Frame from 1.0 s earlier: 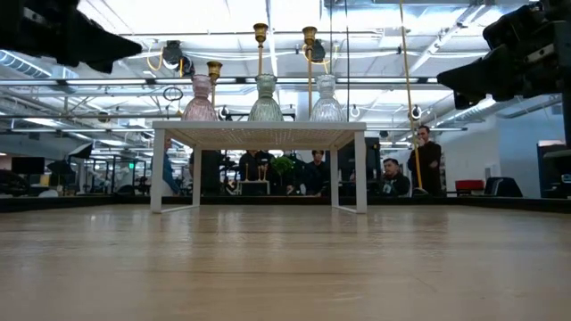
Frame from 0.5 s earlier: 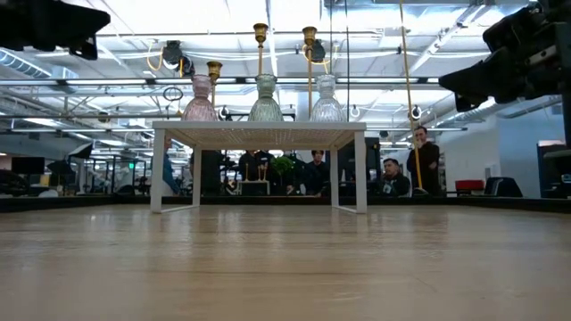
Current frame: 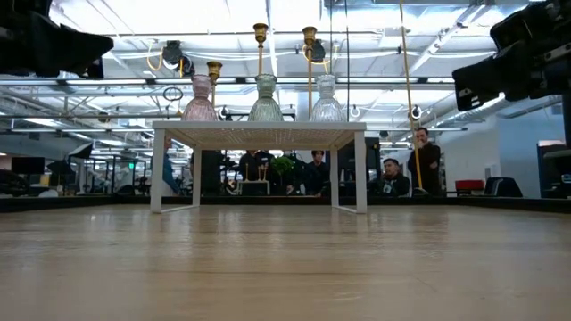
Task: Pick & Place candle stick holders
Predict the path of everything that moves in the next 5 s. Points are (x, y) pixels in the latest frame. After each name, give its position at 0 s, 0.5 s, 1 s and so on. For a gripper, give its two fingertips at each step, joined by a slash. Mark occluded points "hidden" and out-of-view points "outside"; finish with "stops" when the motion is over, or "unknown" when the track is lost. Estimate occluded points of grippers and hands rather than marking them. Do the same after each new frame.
robot's left gripper: (111, 44)/(111, 44) (113, 49)/(112, 49) (123, 63)/(120, 62) stops
robot's right gripper: (459, 69)/(459, 69) (455, 84)/(455, 84) (436, 109)/(436, 109) stops

